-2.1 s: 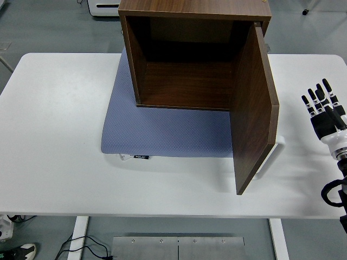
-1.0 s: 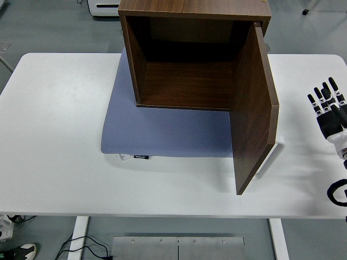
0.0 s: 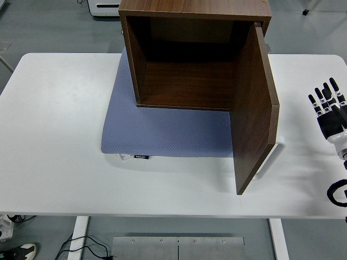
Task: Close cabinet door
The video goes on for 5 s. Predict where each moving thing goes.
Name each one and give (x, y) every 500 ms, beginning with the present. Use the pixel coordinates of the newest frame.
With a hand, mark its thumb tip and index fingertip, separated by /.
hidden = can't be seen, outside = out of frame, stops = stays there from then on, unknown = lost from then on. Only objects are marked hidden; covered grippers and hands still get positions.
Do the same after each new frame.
wooden cabinet door with white handle: (253, 108) (253, 108) (253, 108) (253, 108) (253, 108) (253, 108) (253, 108) (253, 108) (251, 108) (236, 106) (208, 91)
black and white robot hand: (324, 90)/(331, 79) (327, 90)/(334, 79) (330, 89)/(337, 78) (341, 88)/(346, 76) (344, 107)/(346, 87) (337, 128)/(344, 103) (297, 152)/(303, 124) (279, 155)/(283, 125) (267, 154)/(270, 122) (240, 147)/(243, 116) (218, 142)/(215, 111)

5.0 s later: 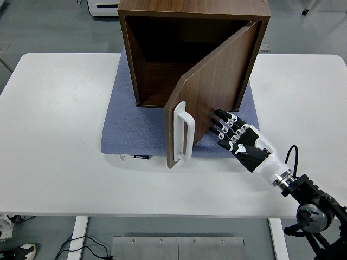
wooden cabinet door with white handle: (209, 92) (197, 81) (193, 75) (192, 71) (191, 68) (192, 64) stops
black and white robot hand: (219, 142)/(216, 111) (200, 139)/(196, 108) (183, 136)/(179, 106) (174, 132)/(169, 102) (173, 119)/(168, 90) (178, 99)/(175, 72) (178, 97)/(175, 69) (175, 108)/(168, 78) (203, 120)/(195, 90) (245, 121)/(241, 92) (278, 106)/(279, 82)

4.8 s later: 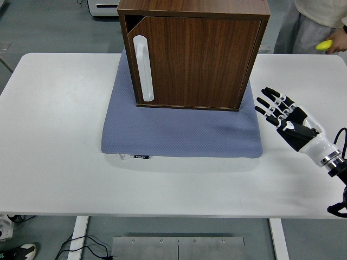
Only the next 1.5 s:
black and white robot hand: (267, 118)/(266, 89) (294, 88)/(300, 71) (284, 81)/(290, 71) (290, 74)/(294, 66)

